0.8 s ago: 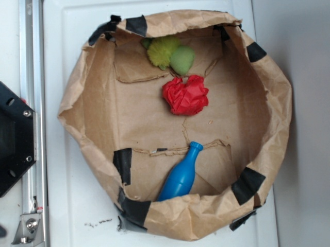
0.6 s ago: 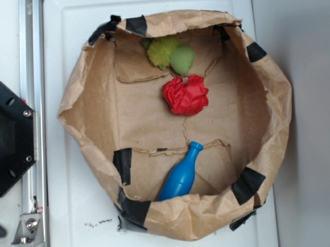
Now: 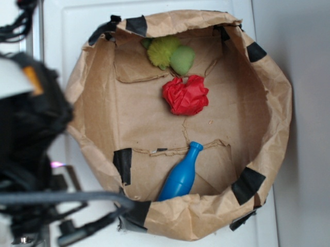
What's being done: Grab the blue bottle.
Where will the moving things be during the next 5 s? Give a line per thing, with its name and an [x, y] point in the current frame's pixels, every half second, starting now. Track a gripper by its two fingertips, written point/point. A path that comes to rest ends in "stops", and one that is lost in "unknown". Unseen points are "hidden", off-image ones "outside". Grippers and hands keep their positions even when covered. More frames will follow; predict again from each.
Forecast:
black robot gripper: [45, 93]/[39, 178] [103, 99]/[97, 178] [126, 104]/[121, 181] [147, 107]/[139, 183] [151, 107]/[142, 183] [189, 88]/[185, 159] [202, 95]/[205, 154] [180, 144]/[199, 186] [173, 157]/[199, 187] [167, 164]/[192, 185] [159, 163]/[179, 180]

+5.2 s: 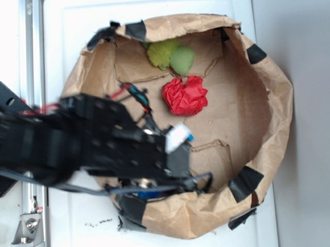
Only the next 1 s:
blue plastic bottle: [162, 171] [140, 123] [146, 87]
black robot gripper: [154, 160]/[174, 178] [136, 105]/[151, 134] [145, 66]/[157, 101]

